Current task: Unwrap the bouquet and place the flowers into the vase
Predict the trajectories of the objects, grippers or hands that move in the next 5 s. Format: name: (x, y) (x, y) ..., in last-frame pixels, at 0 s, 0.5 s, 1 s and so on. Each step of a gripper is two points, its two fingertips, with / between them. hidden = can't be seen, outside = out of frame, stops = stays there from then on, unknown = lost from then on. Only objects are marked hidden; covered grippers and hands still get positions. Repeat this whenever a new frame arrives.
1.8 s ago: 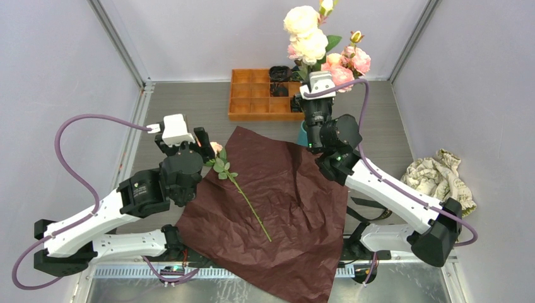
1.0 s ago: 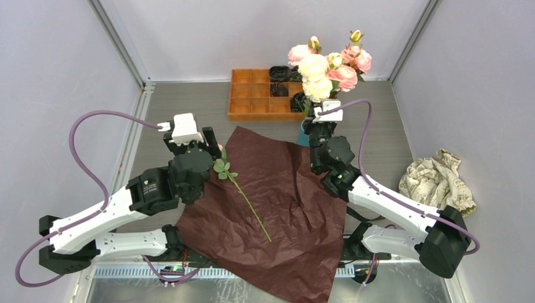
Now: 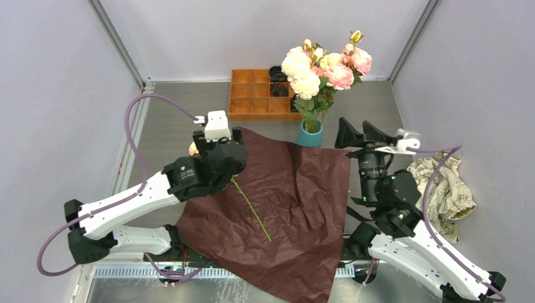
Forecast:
peach rose stem: (228, 180) (228, 180) (228, 180) (228, 180) (229, 180) (227, 181) (227, 174) (234, 102) (280, 58) (325, 56) (343, 58)
robot's left gripper: (213, 140)/(236, 138) (208, 161)/(227, 154) (216, 173)/(233, 165) (215, 178)/(231, 169) (216, 177)/(230, 168) (220, 173)/(222, 172) (223, 154)/(224, 154) (234, 103)/(235, 103) (289, 46)/(290, 46) (342, 63)/(343, 64) (346, 61)/(346, 62)
robot's right gripper: (341, 117)/(363, 120) (344, 126)/(364, 128) (339, 129)/(360, 130) (337, 131)/(357, 132) (335, 133)/(355, 134) (335, 133)/(355, 134) (335, 134)/(355, 135) (349, 138)/(368, 140) (377, 148)/(394, 150) (373, 150)/(389, 152) (370, 149)/(387, 151)

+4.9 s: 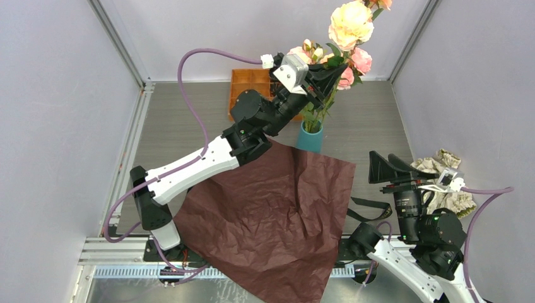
peach rose stem: (343, 57) (345, 62) (345, 66) (341, 68) (336, 74) (332, 82) (329, 88) stops
robot's left gripper: (345, 62)/(346, 63) (346, 71)/(347, 72) (343, 83)/(344, 84) (338, 84)/(338, 85) (330, 91)/(331, 92) (324, 102)/(326, 103) (320, 106)/(330, 111) (317, 109)/(333, 117) (310, 115)/(327, 124) (252, 127)/(271, 133) (194, 136)/(212, 137)
robot's right gripper: (371, 149)/(389, 152) (369, 148)/(386, 151) (367, 148)/(384, 151) (363, 148)/(382, 151) (362, 148)/(381, 151) (362, 148)/(381, 151) (361, 149)/(380, 151) (360, 149)/(380, 152) (355, 146)/(377, 151) (362, 140)/(387, 154) (382, 142)/(406, 159)

